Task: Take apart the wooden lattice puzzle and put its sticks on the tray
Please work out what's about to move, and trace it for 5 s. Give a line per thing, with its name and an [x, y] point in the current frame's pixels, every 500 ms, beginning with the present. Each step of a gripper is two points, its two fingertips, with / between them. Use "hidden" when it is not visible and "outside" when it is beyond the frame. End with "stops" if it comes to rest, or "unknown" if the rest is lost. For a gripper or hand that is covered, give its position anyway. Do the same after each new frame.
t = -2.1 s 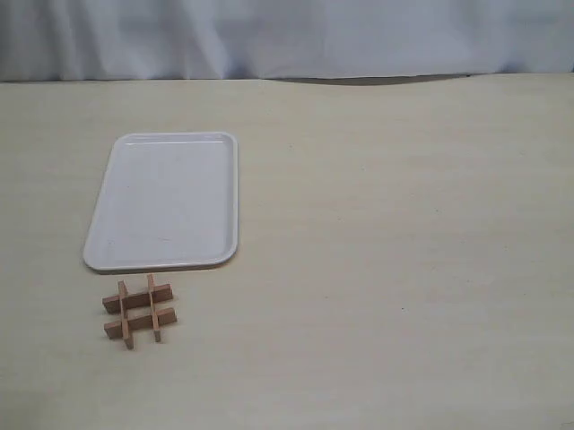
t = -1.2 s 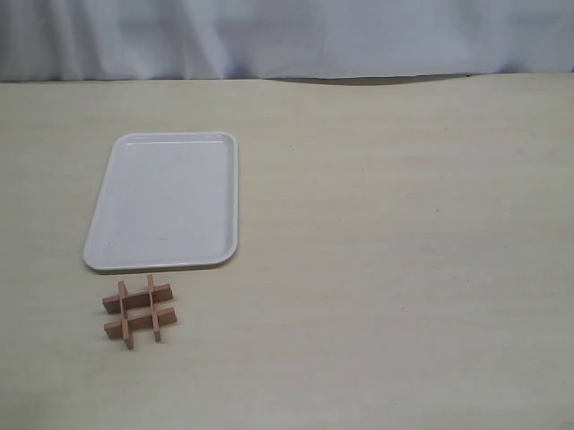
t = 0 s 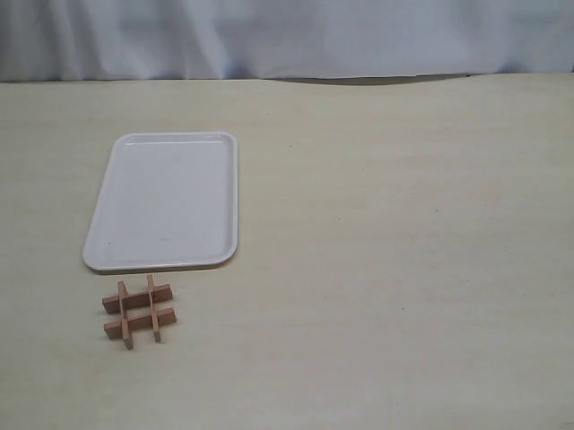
robot's left gripper: outside [5, 206]/[5, 206] [120, 342]/[121, 342] [119, 349]/[137, 355] [110, 347]/[155, 355] [112, 348]/[155, 355] [118, 340]/[156, 344] [111, 357]/[148, 359] [120, 354]/[157, 355] [139, 346]/[143, 347] [130, 350]/[134, 350]

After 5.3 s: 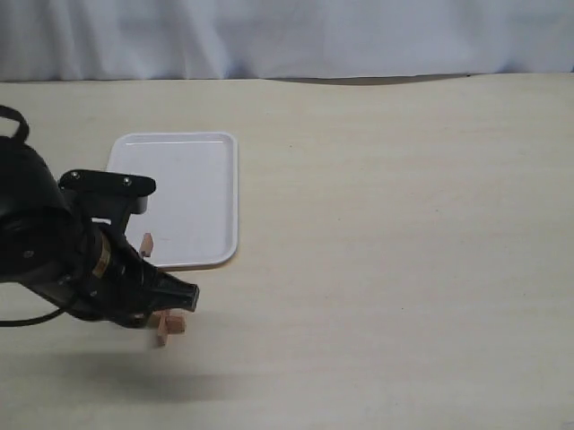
notched wooden stick: [141, 266] [147, 222] [152, 178] [149, 182] stops
notched wooden stick: [167, 311] [167, 311] [167, 311] [167, 311] [167, 311] [167, 311] [167, 311] [167, 311] hidden [180, 307] [194, 259]
notched wooden stick: hidden hidden [157, 297] [157, 297] [157, 297] [157, 297] [157, 297] [157, 297] [157, 297] [169, 297] hidden
robot's left gripper: [128, 309]/[132, 309] [119, 190]/[123, 190] [152, 199]/[155, 199] [123, 176]/[168, 173] [71, 235]/[121, 251] [128, 312]/[161, 327] [141, 351]/[174, 370] [141, 331]/[172, 347] [144, 333]/[175, 349] [159, 342]/[162, 343] [162, 329]/[166, 331]

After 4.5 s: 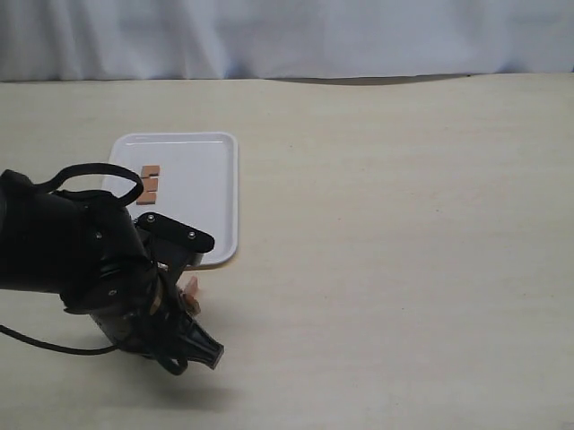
notched wooden stick: [180, 307] [194, 259] [201, 216] [200, 184] [195, 171] [199, 192] stops
robot's left gripper: [159, 342]/[162, 343] [162, 329]/[166, 331] [199, 211]/[202, 213] [194, 214]/[197, 214] [190, 201]/[193, 201] [166, 199]/[216, 201] [132, 214]/[188, 234] [126, 295]/[180, 330] [139, 293]/[184, 335] [143, 301]/[186, 343] [163, 316]/[164, 317]

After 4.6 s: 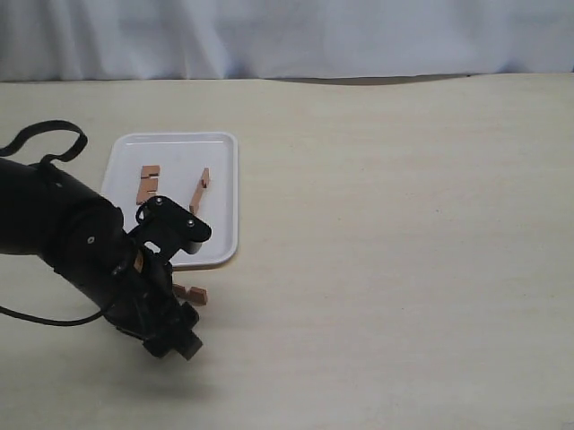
notched wooden stick: hidden hidden hidden [174, 187] [184, 187] stops
robot's left gripper: [145, 306]/[185, 344] [167, 283]/[169, 284] [166, 182]/[167, 182] [177, 177]/[178, 177] [158, 175]/[195, 180] [118, 159]/[166, 171] [169, 250]/[211, 278] [147, 228]/[212, 263] [143, 260]/[206, 292] [146, 271]/[209, 298] [149, 274]/[214, 297]

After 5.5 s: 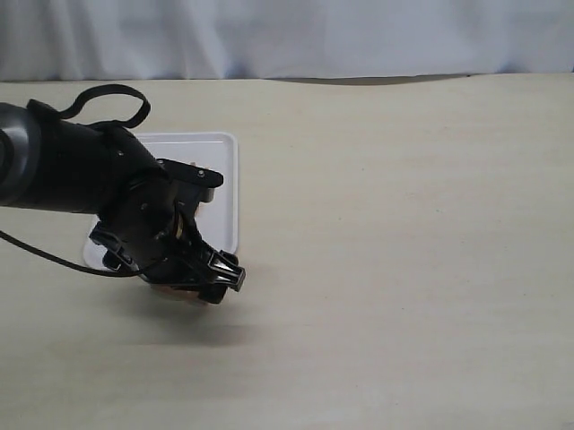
notched wooden stick: [177, 289] hidden hidden [136, 185] [135, 209] [137, 213] stops
robot's left gripper: [152, 272]/[217, 295] [149, 276]/[204, 301] [121, 174]/[178, 194] [121, 165]/[176, 175] [93, 136]/[167, 147] [5, 113]/[91, 126] [16, 198]/[16, 198] outside outside outside outside

